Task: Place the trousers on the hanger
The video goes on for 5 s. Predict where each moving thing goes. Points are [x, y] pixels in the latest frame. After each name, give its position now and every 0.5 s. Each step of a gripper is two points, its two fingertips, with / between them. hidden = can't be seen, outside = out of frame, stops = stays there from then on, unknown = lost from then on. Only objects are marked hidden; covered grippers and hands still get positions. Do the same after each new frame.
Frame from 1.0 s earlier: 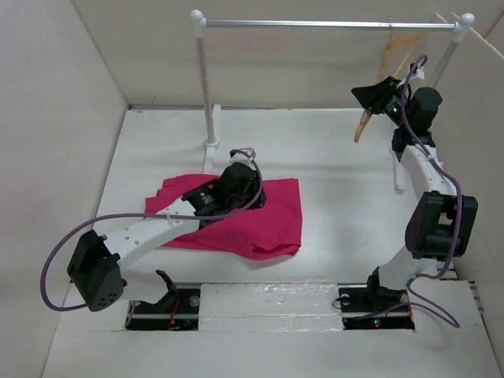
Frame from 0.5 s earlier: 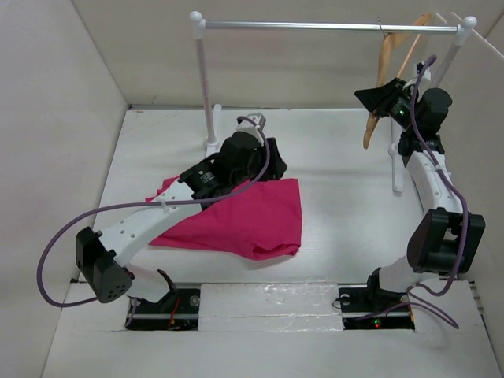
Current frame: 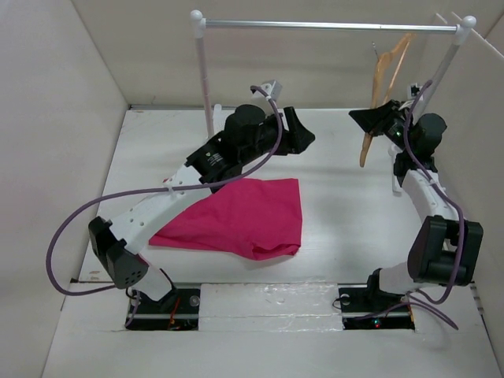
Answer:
pink trousers: [230, 216] [230, 216] [230, 216] [230, 216] [230, 216] [227, 216] [248, 212] [278, 208] [283, 206] [284, 186] [283, 172]
wooden hanger: [383, 91] [358, 135] [344, 159] [319, 207] [303, 220] [300, 219] [291, 215] [274, 211] [270, 208] [273, 183] [277, 163]
robot's left gripper: [297, 136]/[314, 136] [331, 144]/[352, 147] [333, 144]/[339, 144] [307, 191]/[311, 190] [295, 205]/[298, 205] [289, 203]/[292, 202] [285, 198]/[289, 198] [262, 193]/[266, 192] [266, 195]/[269, 195] [273, 154]/[277, 154] [270, 141]/[274, 141]
robot's right gripper: [351, 110]/[353, 110] [329, 160]/[332, 160] [314, 186]/[317, 185] [322, 208]/[332, 202] [300, 216]/[307, 213] [290, 216]/[298, 212] [305, 201]/[305, 201] [353, 195]/[353, 195] [342, 196]/[342, 196] [303, 181]/[318, 167] [252, 189]/[264, 179]

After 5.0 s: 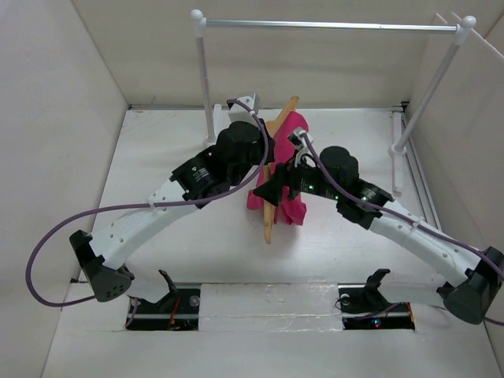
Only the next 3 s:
pink trousers: [282, 172] [297, 164] [349, 135] [351, 121] [367, 121] [371, 113] [358, 116]
wooden hanger: [276, 164] [300, 143] [354, 100] [369, 85] [379, 85] [381, 83] [372, 84]
robot's left gripper: [270, 140]/[274, 140] [273, 126]/[295, 127] [236, 116]/[271, 116] [227, 188]/[258, 188] [225, 188]/[255, 185] [229, 156]/[262, 152] [176, 164]/[208, 157]
robot's right gripper: [253, 189]/[266, 178] [261, 176]/[264, 175] [328, 110]/[330, 111] [351, 81]/[352, 83] [358, 82]/[361, 88] [399, 74]/[415, 78] [373, 157]/[406, 147]

